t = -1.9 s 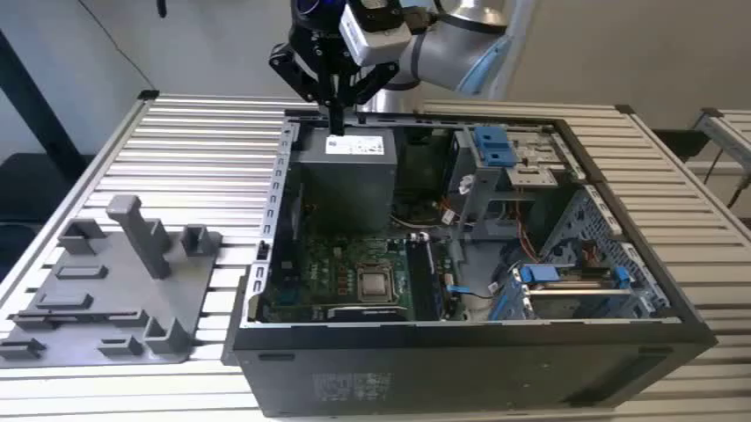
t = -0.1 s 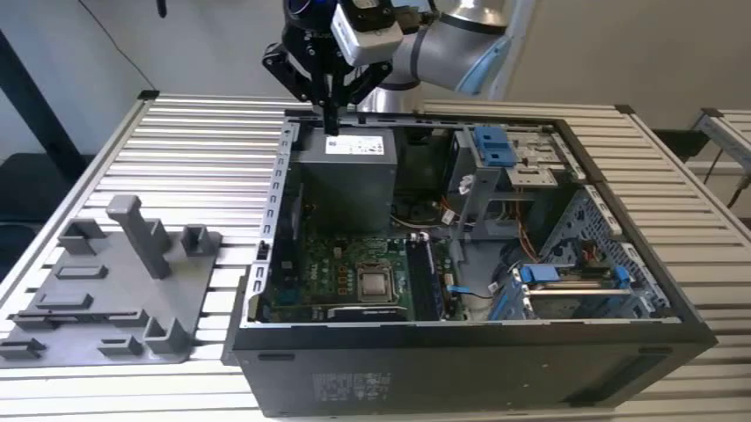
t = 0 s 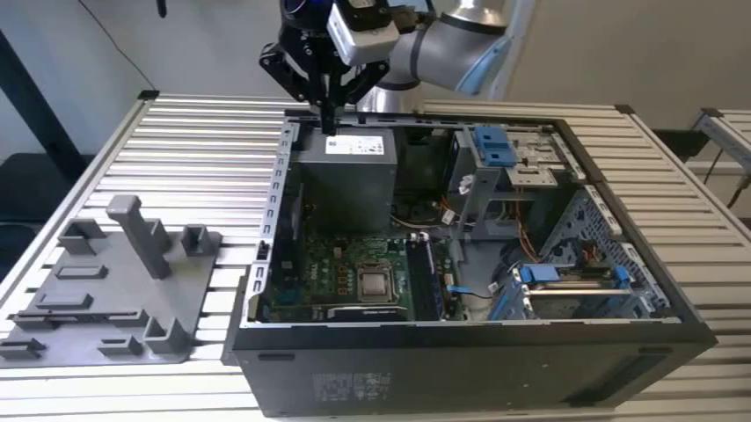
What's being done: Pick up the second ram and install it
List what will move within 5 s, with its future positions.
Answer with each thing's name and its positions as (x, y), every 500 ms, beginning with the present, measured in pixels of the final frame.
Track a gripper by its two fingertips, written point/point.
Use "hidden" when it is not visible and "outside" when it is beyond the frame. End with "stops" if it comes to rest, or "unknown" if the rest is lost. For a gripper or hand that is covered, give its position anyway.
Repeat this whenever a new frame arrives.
gripper: (330, 131)/(330, 131) (317, 131)/(317, 131) (307, 131)/(307, 131) (302, 131)/(302, 131) (300, 131)/(299, 131) (295, 132)/(295, 132) (286, 132)/(285, 132) (272, 132)/(272, 132) (261, 132)/(261, 132) (250, 132)/(249, 132) (239, 133)/(238, 133)

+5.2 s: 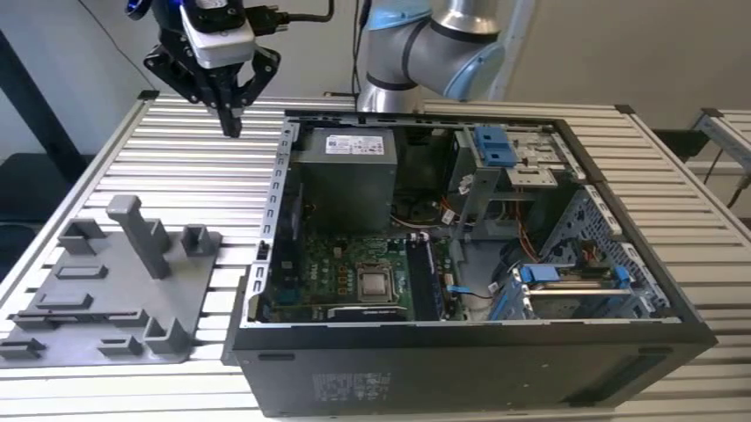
gripper: (236, 133)/(235, 133) (227, 134)/(227, 134) (216, 134)/(215, 134) (205, 135)/(204, 135) (195, 135)/(194, 135) (182, 136)/(181, 136) (163, 136)/(162, 136) (142, 137)/(141, 137) (121, 137)/(121, 137) (105, 137)/(105, 137) (87, 138)/(87, 138)

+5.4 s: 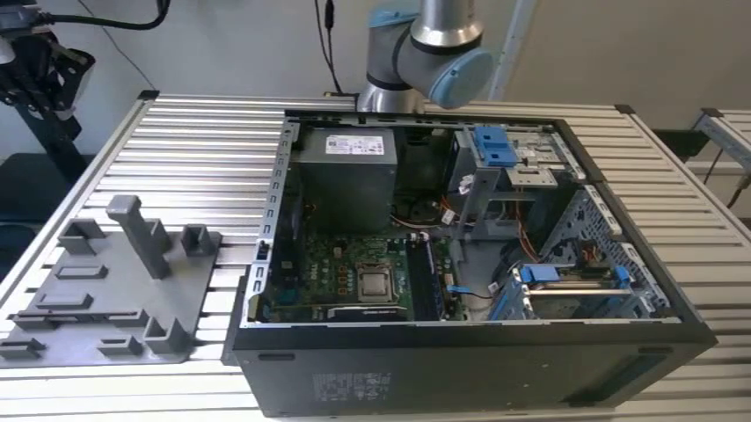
gripper: (74, 138)/(73, 138) (60, 139)/(59, 139) (53, 140)/(52, 140) (51, 140)/(51, 140) (50, 143)/(49, 143) (42, 153)/(42, 153) (33, 167)/(32, 167) (23, 181)/(22, 181) (12, 196)/(11, 196) (1, 210)/(1, 210) outside

